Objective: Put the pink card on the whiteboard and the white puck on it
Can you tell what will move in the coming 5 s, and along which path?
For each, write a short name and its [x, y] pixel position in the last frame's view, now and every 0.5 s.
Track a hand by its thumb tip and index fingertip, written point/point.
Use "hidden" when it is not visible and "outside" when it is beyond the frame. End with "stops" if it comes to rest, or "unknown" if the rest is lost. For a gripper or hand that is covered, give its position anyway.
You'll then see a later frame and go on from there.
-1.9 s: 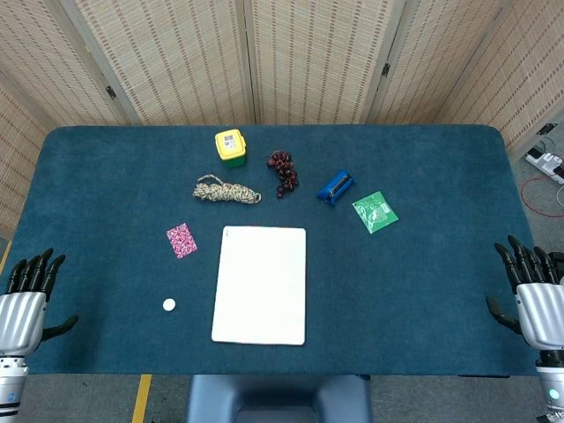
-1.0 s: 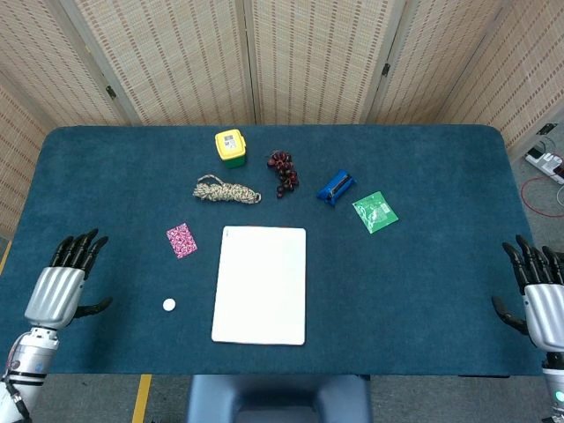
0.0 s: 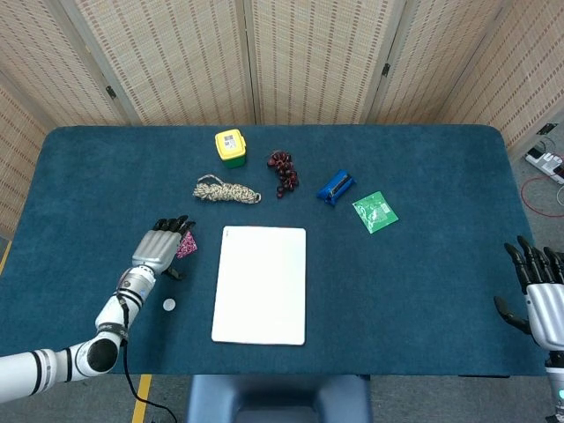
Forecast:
pink patterned card: [182, 241] [182, 241] [182, 241] [182, 241] [182, 241] [182, 241] [184, 241] [208, 247] [240, 262] [252, 271] [252, 271]
left robot hand: [181, 278]/[195, 223] [185, 265]/[191, 221] [184, 263]/[185, 221] [183, 262]/[183, 220] [184, 262]/[183, 221] [184, 261]/[183, 222] [184, 259]/[186, 225] [204, 264]/[212, 230] [231, 280]/[247, 243] [239, 286]/[260, 246] [217, 290]/[235, 254]

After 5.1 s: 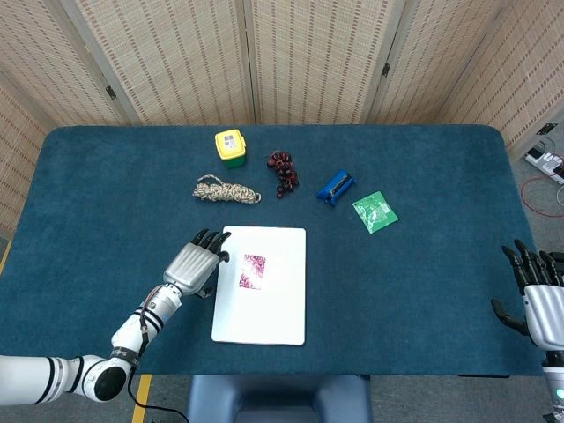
white round puck: hidden hidden [169, 305] [169, 305] [170, 305] [172, 306] [187, 299] [232, 282] [257, 272] stops
left robot hand: [211, 292]/[227, 257] [189, 300]/[209, 271] [165, 314]/[181, 288] [166, 314]/[181, 289] [164, 312]/[177, 290] [166, 313]/[179, 292] [181, 307]/[196, 284] [227, 287]/[243, 267] [252, 278]/[269, 257] stops
right robot hand: [493, 300]/[502, 247] [486, 299]/[495, 245] [484, 300]/[493, 248] [486, 303]/[496, 250] [485, 302]/[494, 250] [486, 303]/[495, 250] [487, 304]/[496, 251] [489, 305]/[500, 252] [496, 307]/[508, 254] [498, 308]/[511, 255] [499, 307]/[513, 254]

